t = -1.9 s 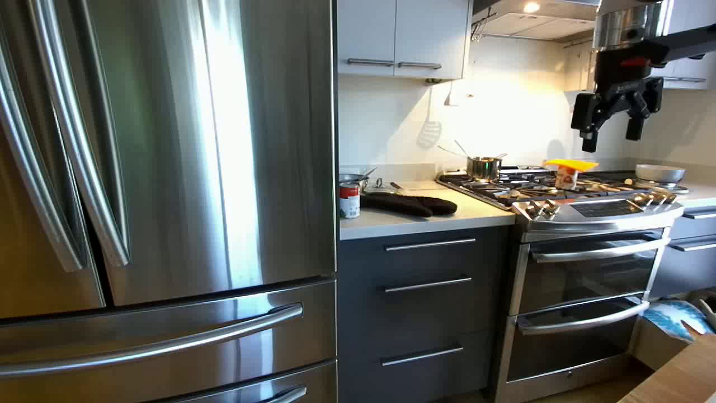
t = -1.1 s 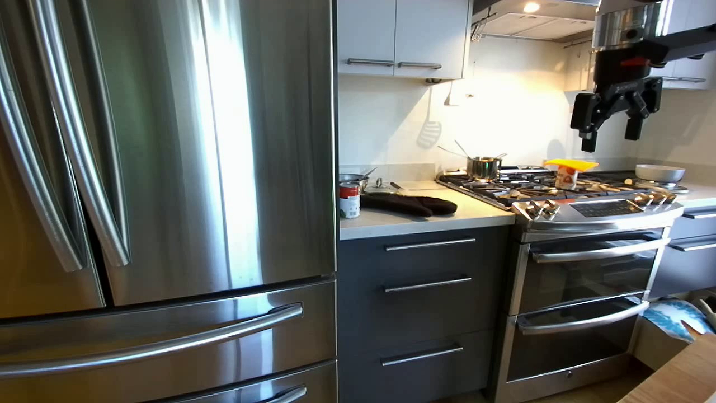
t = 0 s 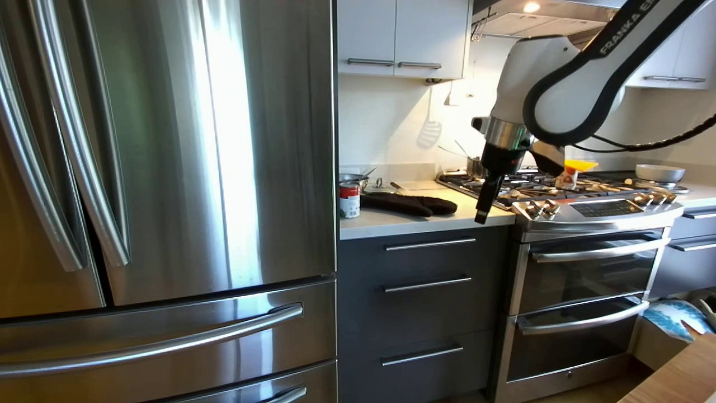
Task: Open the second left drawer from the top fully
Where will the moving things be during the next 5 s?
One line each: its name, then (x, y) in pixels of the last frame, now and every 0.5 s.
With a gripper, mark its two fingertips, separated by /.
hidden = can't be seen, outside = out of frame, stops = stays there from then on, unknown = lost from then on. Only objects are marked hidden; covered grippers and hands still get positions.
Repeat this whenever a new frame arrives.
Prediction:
gripper: (487, 203)/(479, 222) (485, 221)/(487, 244) (485, 220)/(489, 243) (475, 221)/(482, 245) (462, 242)/(471, 268) (451, 283)/(459, 313) (435, 290)/(443, 319) (419, 281)/(424, 309) (416, 274)/(420, 302) stops

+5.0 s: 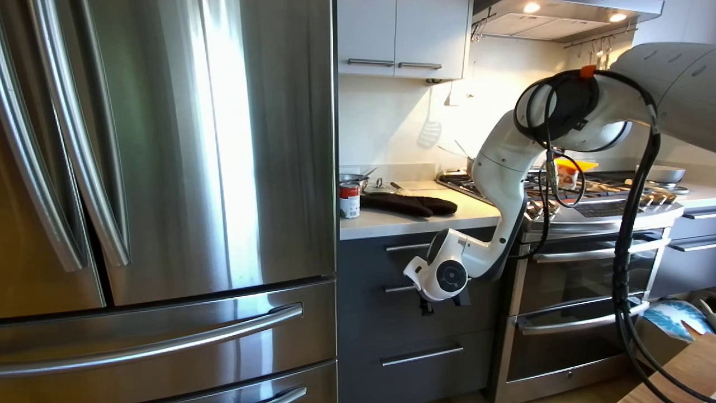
dark gray drawer with metal handle: (420, 305) (420, 305) (420, 305) (420, 305) (420, 307) (423, 311) (428, 319) (437, 331) (445, 337) (449, 339) (451, 340)
gripper: (417, 277)/(421, 304) (415, 280)/(419, 306) (415, 283)/(419, 308) (416, 285)/(419, 297) (418, 286)/(419, 290) (421, 290)/(423, 295) (430, 301)/(432, 306) (457, 316)/(465, 329) (481, 323)/(498, 348) (476, 291)/(485, 315) (489, 286)/(486, 308)

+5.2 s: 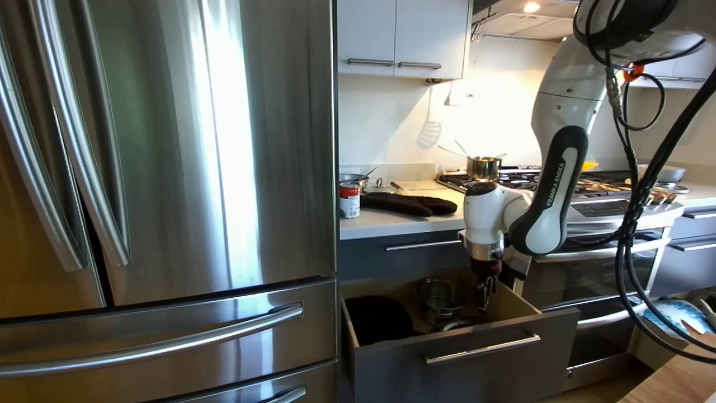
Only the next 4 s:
dark gray drawer with metal handle: (452, 340) (452, 340) (452, 340) (454, 342) (457, 344) (461, 347) (465, 350) stops
gripper: (491, 291)/(483, 312) (488, 298)/(477, 317) (483, 307)/(468, 323) (488, 313)/(470, 326) (494, 326)/(474, 335) (501, 336)/(480, 344) (493, 314)/(471, 321) (481, 270)/(461, 277) unknown

